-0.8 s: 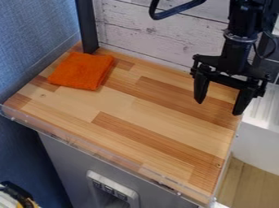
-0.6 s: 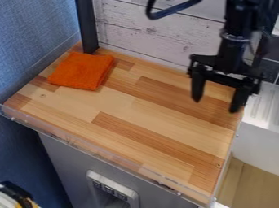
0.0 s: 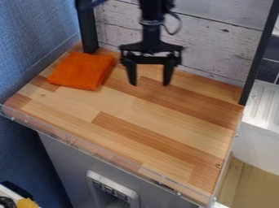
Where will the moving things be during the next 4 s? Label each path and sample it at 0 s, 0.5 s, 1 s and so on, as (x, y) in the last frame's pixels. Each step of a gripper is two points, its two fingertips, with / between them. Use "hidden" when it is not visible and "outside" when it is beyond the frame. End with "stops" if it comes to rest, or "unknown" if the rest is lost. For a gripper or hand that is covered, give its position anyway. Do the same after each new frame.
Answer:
black robot gripper: (134, 85)/(166, 85) (102, 74)/(131, 70) (85, 67)/(114, 60) (71, 59)/(99, 52) (86, 59)/(99, 57) (93, 64)/(98, 63) (93, 69)/(99, 68) (94, 75)/(99, 74) (95, 81)/(100, 79)

